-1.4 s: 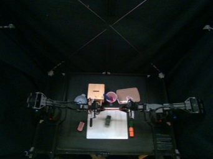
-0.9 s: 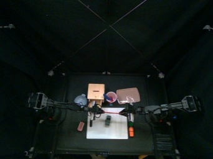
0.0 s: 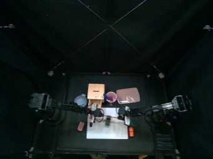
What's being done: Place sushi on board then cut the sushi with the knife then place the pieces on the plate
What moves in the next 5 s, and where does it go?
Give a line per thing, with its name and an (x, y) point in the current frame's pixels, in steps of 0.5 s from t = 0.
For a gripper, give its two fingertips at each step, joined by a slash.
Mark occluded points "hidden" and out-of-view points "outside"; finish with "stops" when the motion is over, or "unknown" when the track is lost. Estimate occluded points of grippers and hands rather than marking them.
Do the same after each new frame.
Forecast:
robot's left gripper: (103, 115)/(103, 117) (105, 115)/(104, 117) (104, 116)/(104, 119) (104, 116)/(104, 118) (104, 116)/(104, 118) (104, 116)/(103, 119) (104, 117)/(103, 119) (104, 117)/(103, 119) (104, 117)/(103, 119) (104, 119)/(103, 122) (103, 119)/(103, 122)

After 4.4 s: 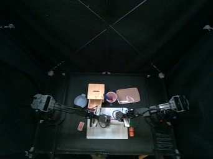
red plastic knife: (112, 120) (112, 121) (111, 121) (110, 123) (111, 123) (110, 126) (110, 126) (110, 126) (110, 126) (110, 126) (112, 126)
robot's left gripper: (104, 119)/(103, 121) (104, 119)/(103, 122) (103, 120)/(102, 122) (103, 122)/(102, 124) (103, 121)/(102, 123) (102, 125)/(102, 127) (102, 126)/(102, 128) (102, 124)/(101, 127) (102, 124)/(101, 127) (102, 125)/(101, 127) (101, 127)/(101, 129)
robot's right gripper: (119, 124)/(119, 121) (119, 125)/(118, 122) (118, 125)/(118, 123) (117, 127)/(117, 125) (117, 127)/(117, 125) (118, 130)/(117, 128) (118, 129)/(117, 128) (117, 128)/(116, 127) (117, 128)/(117, 128) stops

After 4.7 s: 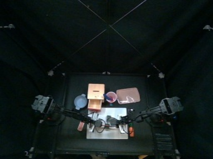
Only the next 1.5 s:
red plastic knife: (110, 126) (113, 125) (116, 125) (120, 124)
robot's left gripper: (101, 125)/(101, 127) (102, 125)/(101, 128) (103, 120)/(101, 127) (103, 112)/(102, 120)
robot's right gripper: (117, 129)/(117, 128) (117, 130)/(117, 129) (118, 127)/(118, 127) (130, 125)/(130, 124)

